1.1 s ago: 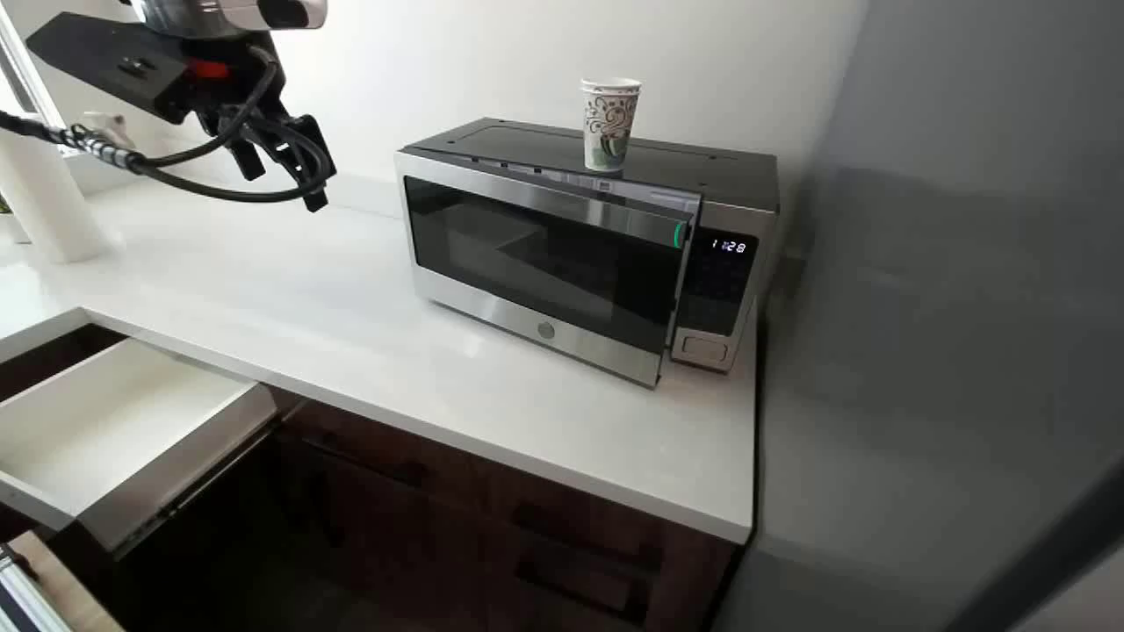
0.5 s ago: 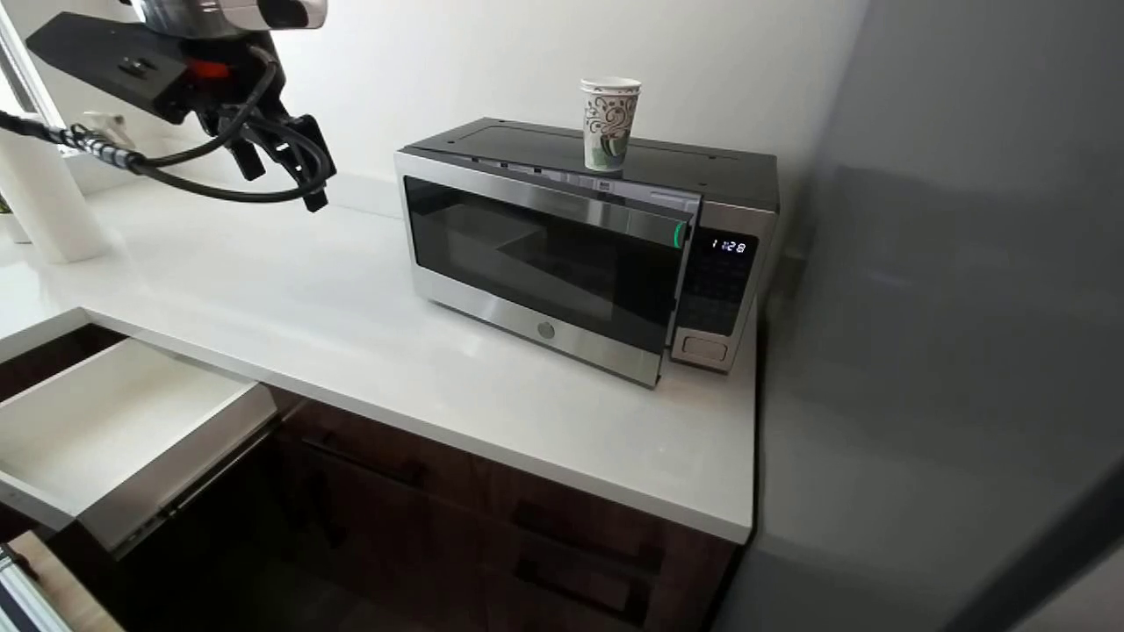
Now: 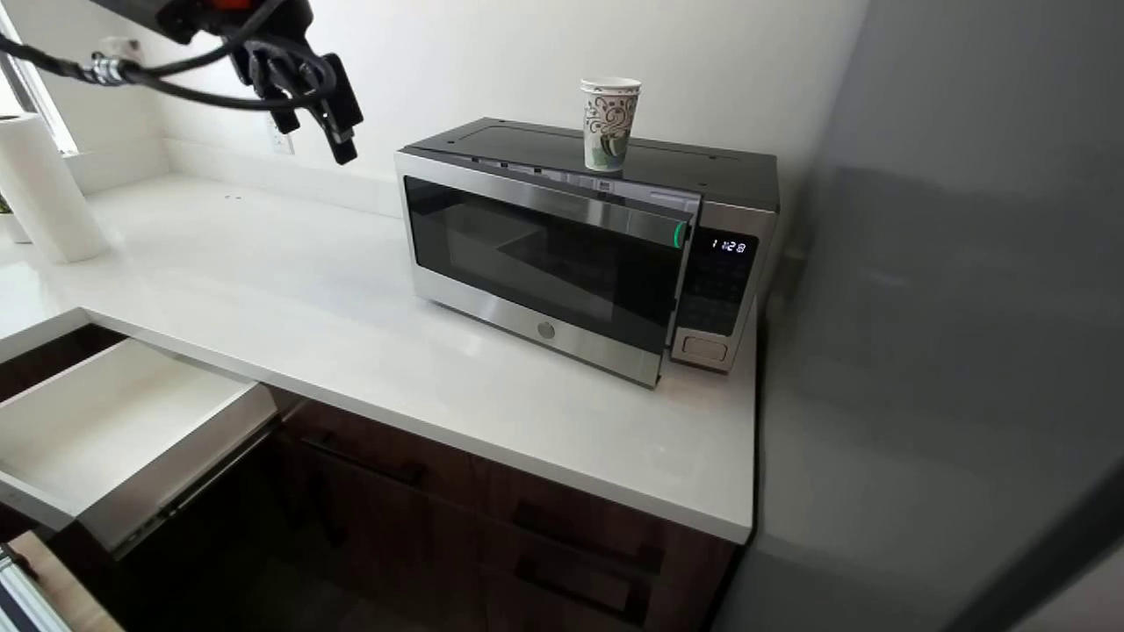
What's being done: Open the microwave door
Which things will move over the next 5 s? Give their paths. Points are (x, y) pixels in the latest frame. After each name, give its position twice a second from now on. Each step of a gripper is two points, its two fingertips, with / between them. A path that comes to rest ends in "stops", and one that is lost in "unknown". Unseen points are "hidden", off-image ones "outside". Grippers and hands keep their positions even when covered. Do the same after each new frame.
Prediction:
microwave door: (536, 262) (536, 262) (536, 262) (536, 262) (536, 262) (536, 262) (536, 262) (536, 262) (536, 262) (533, 267) (517, 280)
gripper: (348, 162)/(294, 135) (431, 79)/(383, 58) (574, 68)/(508, 71) (585, 82)/(518, 83) (629, 115)/(568, 110) (646, 149)/(623, 144) (667, 174)/(666, 174) (668, 198)/(667, 198) (671, 205)/(671, 205) (664, 216)/(664, 216) (619, 227)/(619, 227)

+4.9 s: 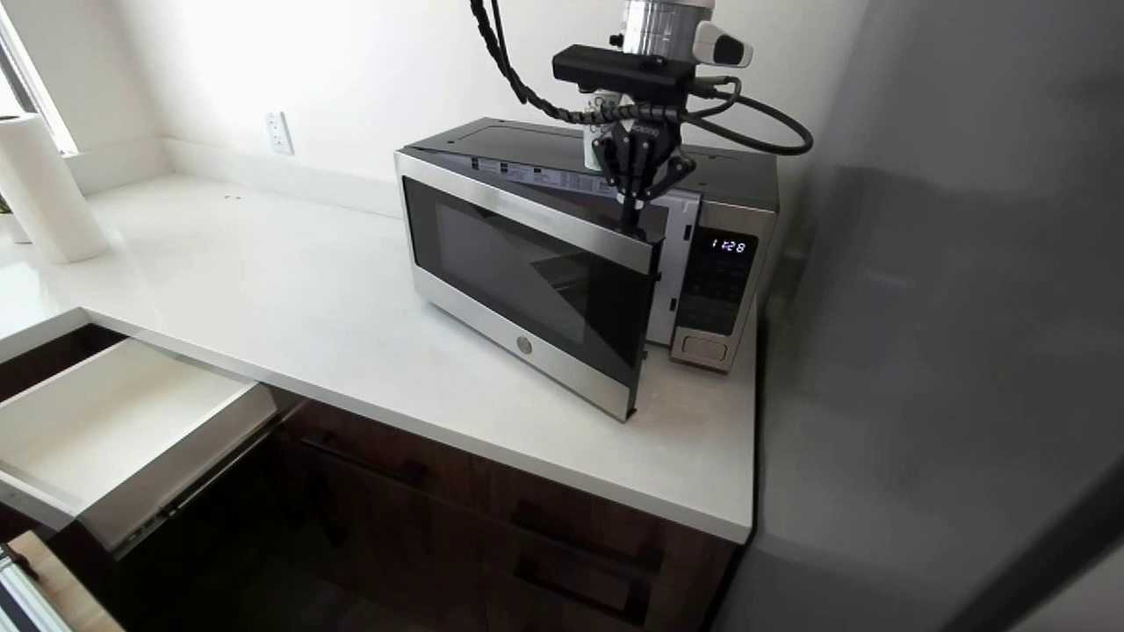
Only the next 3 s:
microwave door: (522, 277) (488, 296) (425, 317) (341, 329) (263, 314) (237, 302) (265, 314)
gripper: (632, 229)/(631, 228) (547, 210)/(546, 210) (576, 185)/(563, 179) (588, 119)/(539, 111) (593, 115)/(533, 105) (585, 170)/(527, 158) (571, 219)/(513, 211)

